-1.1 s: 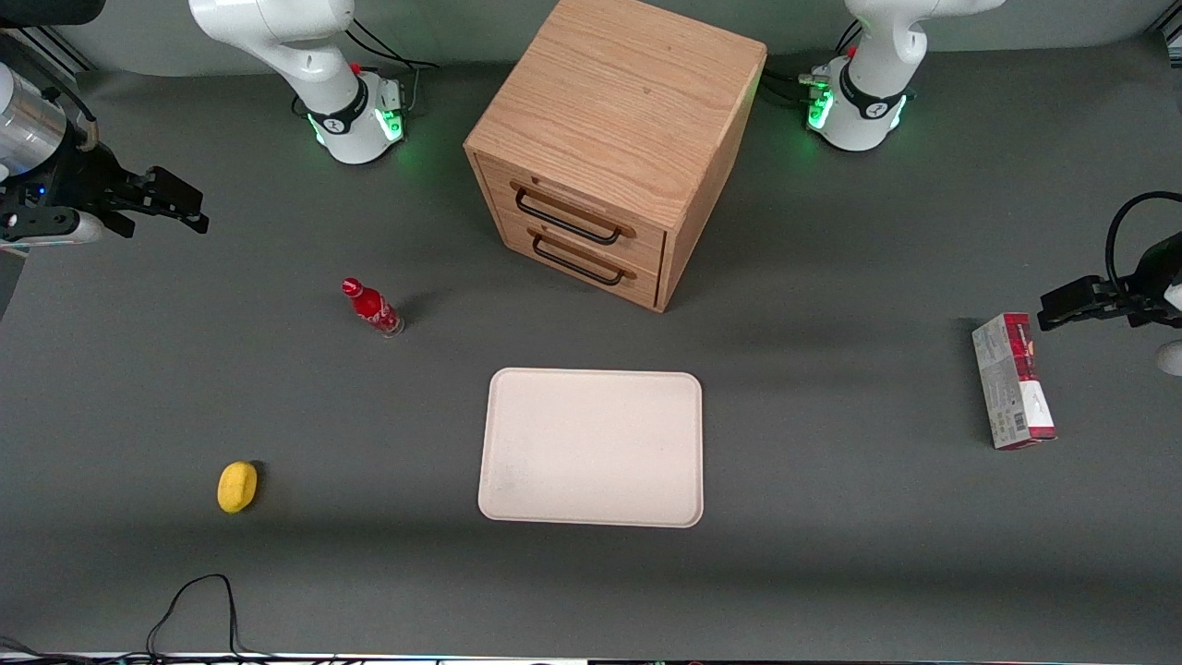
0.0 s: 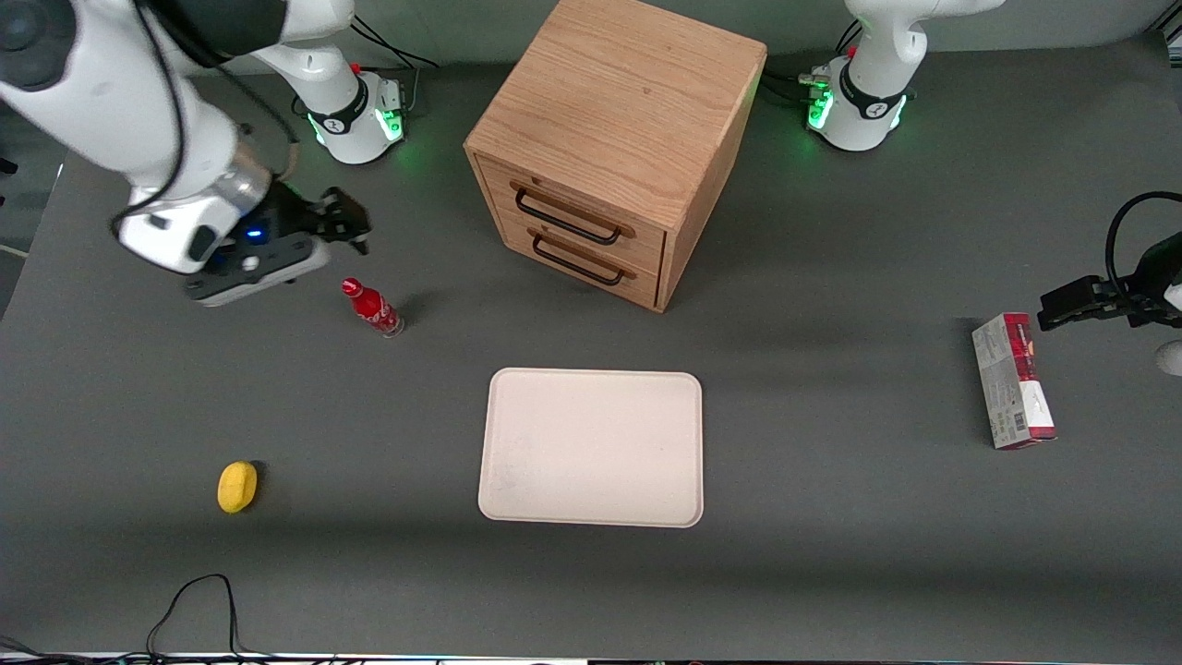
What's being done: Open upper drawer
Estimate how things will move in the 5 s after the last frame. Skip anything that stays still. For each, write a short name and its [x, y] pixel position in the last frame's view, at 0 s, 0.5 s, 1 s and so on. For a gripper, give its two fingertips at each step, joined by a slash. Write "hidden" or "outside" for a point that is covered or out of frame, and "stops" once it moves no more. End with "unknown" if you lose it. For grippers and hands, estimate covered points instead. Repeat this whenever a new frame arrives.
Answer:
upper wooden drawer with black handle: [604, 146] [604, 146] [604, 146] [604, 146] [604, 146] [604, 146] [569, 209] [545, 252] [527, 283] stops
left gripper: [366, 249]/[366, 224] [440, 237]/[431, 213] [514, 224]/[497, 203] [588, 211]/[563, 193] [590, 220]/[565, 205] [589, 231]/[565, 218] [541, 292]/[520, 279] [503, 335]/[482, 321] [471, 366]/[450, 351] [396, 324]/[381, 305] [319, 279]/[309, 255]

